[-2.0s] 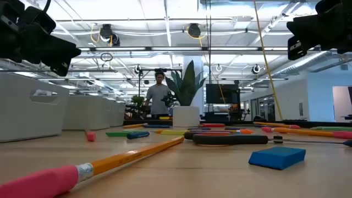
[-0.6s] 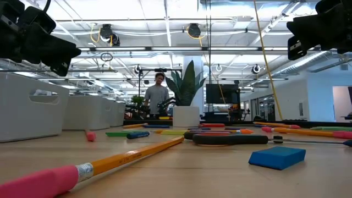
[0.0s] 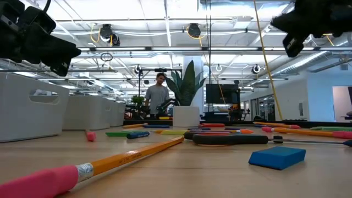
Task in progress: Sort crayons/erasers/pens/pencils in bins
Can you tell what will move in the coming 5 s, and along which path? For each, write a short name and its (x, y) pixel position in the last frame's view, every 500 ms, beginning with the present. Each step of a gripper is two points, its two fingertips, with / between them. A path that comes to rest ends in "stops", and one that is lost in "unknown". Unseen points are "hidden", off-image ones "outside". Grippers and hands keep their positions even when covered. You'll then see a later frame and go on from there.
orange pencil with pink cap: (301, 131) (301, 131) (301, 131) (301, 131) (301, 131) (301, 131) (301, 131) (284, 111) (211, 23) (190, 1) (184, 3)
robot's left gripper: (80, 52)/(75, 48) (80, 52)/(75, 47) (80, 52)/(75, 47) (80, 52)/(75, 47) (80, 52)/(75, 47) (83, 33)/(79, 25) (84, 12)/(79, 3) outside outside outside outside
robot's right gripper: (272, 19)/(271, 21) (240, 44)/(240, 44) (261, 88)/(264, 88) (295, 119)/(299, 118) (288, 125)/(291, 125) (292, 116)/(296, 115) (291, 128)/(296, 128) (275, 120)/(275, 120) outside outside outside

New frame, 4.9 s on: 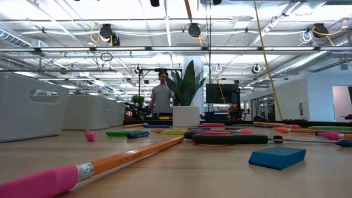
orange pencil with pink cap: (187, 2) (174, 4) (117, 13) (74, 65) (70, 90) hidden hidden hidden hidden hidden hidden
robot's left gripper: outside outside (135, 11)/(135, 10) (96, 73)/(96, 73) (83, 98)/(83, 98) (91, 102)/(91, 102) (88, 89)/(88, 90) (117, 50)/(118, 44) (106, 28)/(84, 10) (102, 104)/(74, 105) (98, 138)/(81, 142)
robot's right gripper: outside outside outside outside outside outside/(197, 6) outside/(198, 8) outside/(198, 7) outside outside/(198, 5) outside

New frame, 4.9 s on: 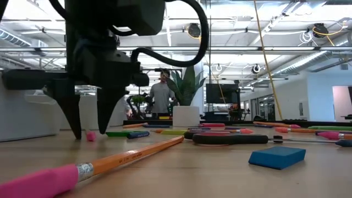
orange pencil with pink cap: (89, 134) (76, 134) (116, 50) (104, 53) (79, 78) (64, 93) hidden hidden hidden hidden hidden
robot's left gripper: (99, 137)/(78, 141) (94, 141)/(92, 142) (152, 31)/(151, 31) (102, 57)/(102, 57) (84, 92)/(84, 92) (91, 96)/(91, 97) (125, 75)/(132, 75) (132, 106)/(140, 106) (130, 120)/(139, 121) (130, 123)/(139, 124) (132, 126)/(139, 127)
robot's right gripper: outside outside outside (242, 4)/(237, 7) (243, 27)/(239, 29) (245, 27)/(240, 29) (262, 9)/(254, 18) (255, 9)/(249, 18) (251, 11)/(246, 19) stops

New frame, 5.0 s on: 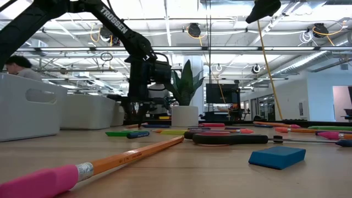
orange pencil: (137, 125) (142, 124) (147, 124) (151, 123) (155, 124) (156, 124) (157, 124) (147, 102) (110, 77) (78, 75) (75, 88)
white plastic bin: (85, 112) (86, 112) (86, 113) (86, 113) (86, 113) (86, 113) (86, 113) (86, 113) (86, 113) (87, 113) (93, 113)
robot's left gripper: (132, 126)/(139, 127) (134, 126)/(136, 126) (138, 108)/(138, 108) (138, 62)/(138, 61) (149, 95)/(159, 94) (147, 119)/(156, 119) (150, 126)/(155, 126) (149, 116)/(151, 116) (92, 56)/(93, 56) (50, 75)/(49, 75) (67, 95)/(67, 96)
robot's right gripper: (252, 11)/(247, 19) (253, 12)/(249, 21) (254, 13)/(249, 21) (258, 13)/(251, 22) (257, 12)/(251, 22) (254, 20)/(249, 28) (251, 17)/(246, 26) (252, 17)/(246, 26) (256, 12)/(247, 21) (249, 7)/(242, 17) (242, 4)/(238, 16)

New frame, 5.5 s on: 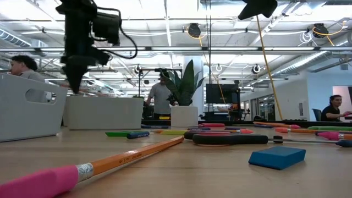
orange pencil with orange cap: (203, 131) (203, 131) (203, 131) (203, 131) (203, 131) (203, 131) (203, 131) (203, 131) (204, 131) (186, 127) (164, 123)
white plastic bin: (105, 113) (103, 113) (100, 113) (93, 113) (86, 113) (80, 113) (77, 113) stops
robot's left gripper: (77, 92)/(77, 92) (90, 103)/(91, 103) (66, 101)/(69, 104) (41, 87)/(42, 93) (130, 83)/(141, 80) (103, 99)/(114, 100) (153, 63)/(160, 55) (163, 100)/(160, 99) (158, 133)/(155, 135) (141, 127)/(141, 127) (123, 117)/(122, 117)
robot's right gripper: (243, 3)/(239, 16) (243, 3)/(240, 16) (243, 2)/(240, 16) (243, 2)/(239, 16) (243, 2)/(239, 16) (245, 1)/(240, 15) (247, 2)/(241, 15) (267, 4)/(253, 21) (262, 13)/(248, 31) (248, 6)/(236, 24) outside/(242, 21)

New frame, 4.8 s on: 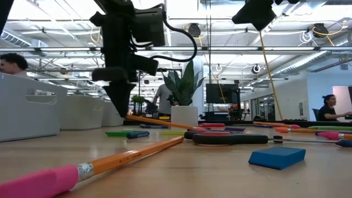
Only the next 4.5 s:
orange pencil with orange cap: (163, 123) (163, 124) (161, 129) (161, 129) (162, 128) (161, 109) (92, 48) (61, 97) stops
robot's left gripper: (124, 115)/(123, 115) (126, 115)/(124, 116) (156, 117)/(156, 120) (165, 129)/(168, 131) (166, 146)/(166, 147) (178, 103)/(178, 103) (107, 53)/(108, 52) (68, 78)/(68, 78) (58, 87)/(65, 87) (55, 99)/(65, 101)
robot's right gripper: (246, 3)/(234, 22) (276, 29)/(257, 46) (271, 59)/(252, 70) (251, 64)/(239, 73) (250, 60)/(238, 70) (234, 25)/(221, 37) (224, 29)/(216, 38) (228, 34)/(218, 42) stops

